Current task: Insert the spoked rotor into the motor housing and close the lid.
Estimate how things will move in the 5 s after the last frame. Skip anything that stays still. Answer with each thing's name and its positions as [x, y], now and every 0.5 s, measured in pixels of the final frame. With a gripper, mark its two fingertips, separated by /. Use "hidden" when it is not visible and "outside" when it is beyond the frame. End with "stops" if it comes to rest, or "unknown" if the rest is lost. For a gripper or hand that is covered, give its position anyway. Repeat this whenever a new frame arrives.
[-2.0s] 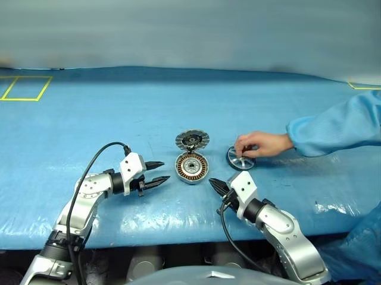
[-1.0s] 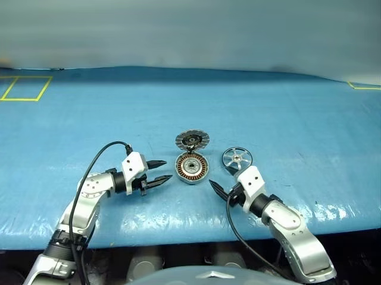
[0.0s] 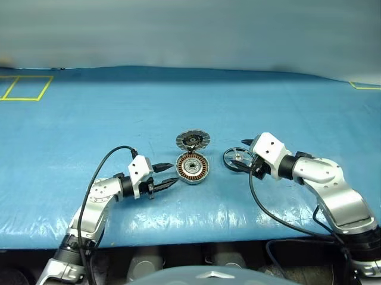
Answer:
spoked metal rotor: [238, 160] [238, 160] [236, 161] [234, 163] [233, 165] [211, 166] [203, 164] [197, 160] [195, 165] [191, 166] [191, 166]
left gripper: [174, 165]/[179, 178] [174, 169]/[180, 182] [177, 171]/[183, 184] [180, 173]/[186, 187] [183, 175]/[189, 190] [170, 173]/[178, 186] stops
right gripper: [230, 161]/[241, 141] [236, 166]/[242, 149] [235, 166]/[241, 152] [233, 167]/[238, 156] [232, 169]/[235, 160] [211, 172]/[214, 159] [203, 169]/[206, 157] [198, 165]/[201, 153] [195, 170]/[197, 159] [193, 178]/[198, 158] [188, 171]/[193, 159]

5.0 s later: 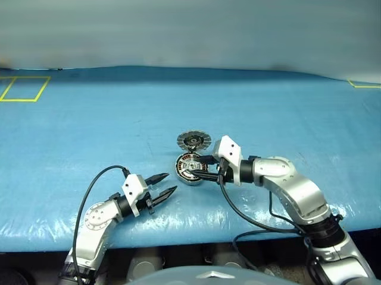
round grey hinged lid: [193, 140] [193, 140] [193, 140] [193, 140] [194, 148] [194, 165] [192, 164] [192, 165] [191, 166] [186, 168] [185, 168]
left gripper: [169, 173]/[177, 186] [167, 163]/[175, 174] [169, 142]/[176, 152] [193, 108]/[194, 110] [203, 138]/[204, 140] [201, 170]/[201, 172] [201, 164]/[201, 167] [174, 174]/[174, 176] [168, 180]/[169, 182] [168, 179]/[170, 181] [171, 176]/[172, 178]
right gripper: [188, 171]/[193, 159] [189, 168]/[192, 162] [189, 170]/[191, 167] [194, 185]/[196, 181] [203, 182]/[206, 179] [207, 174]/[210, 171] [204, 163]/[207, 160] [192, 166]/[201, 158] [182, 174]/[196, 156] [179, 175]/[190, 158] [178, 174]/[189, 158]

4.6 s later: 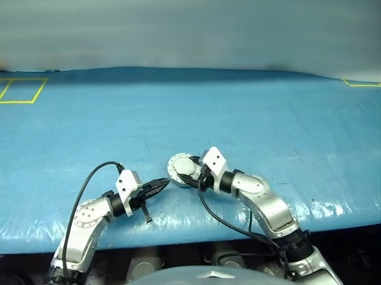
round grey motor housing: [184, 170] [185, 171] [186, 171] [187, 171] [188, 172] [188, 172] [187, 171] [184, 169] [180, 166] [174, 159] [163, 150]
round grey hinged lid: [185, 167] [185, 168] [186, 168] [187, 168] [188, 169] [188, 170] [187, 169] [184, 168] [180, 164] [174, 156] [163, 148]
left gripper: [169, 179]/[170, 181] [172, 175]/[173, 177] [175, 171]/[176, 173] [177, 169]/[178, 171] [177, 169]/[178, 171] [177, 170]/[177, 172] [176, 170]/[176, 172] [174, 170]/[174, 172] [167, 163]/[168, 166] [152, 159]/[153, 161] [151, 155]/[152, 159]
right gripper: [177, 174]/[189, 157] [178, 174]/[189, 158] [179, 175]/[190, 158] [179, 174]/[191, 158] [183, 172]/[197, 161] [198, 175]/[201, 179] [191, 173]/[195, 179] [194, 172]/[195, 177] [191, 168]/[192, 173] [186, 159]/[188, 166] [177, 150]/[179, 157]

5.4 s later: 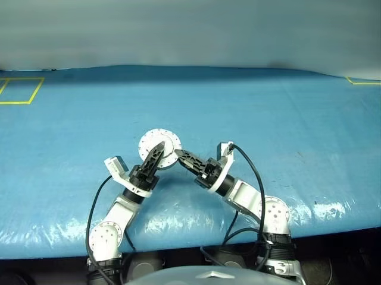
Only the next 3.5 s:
round grey motor housing: [160, 150] [158, 153] [156, 156] [149, 152] [136, 145] [123, 138] [117, 140] [119, 139]
round grey hinged lid: [160, 148] [158, 151] [156, 154] [149, 150] [136, 143] [123, 136] [116, 137] [118, 136]
left gripper: [164, 141]/[162, 154] [162, 142]/[160, 154] [160, 143]/[159, 153] [152, 138]/[151, 148] [138, 130]/[138, 141] [124, 123]/[124, 134] [111, 139]/[123, 145] [122, 156]/[144, 154]
right gripper: [175, 150]/[178, 157] [173, 152]/[176, 158] [171, 153]/[174, 158] [171, 152]/[174, 157] [172, 152]/[175, 157] [174, 152]/[176, 157] [187, 153]/[196, 154] [204, 153]/[222, 149]

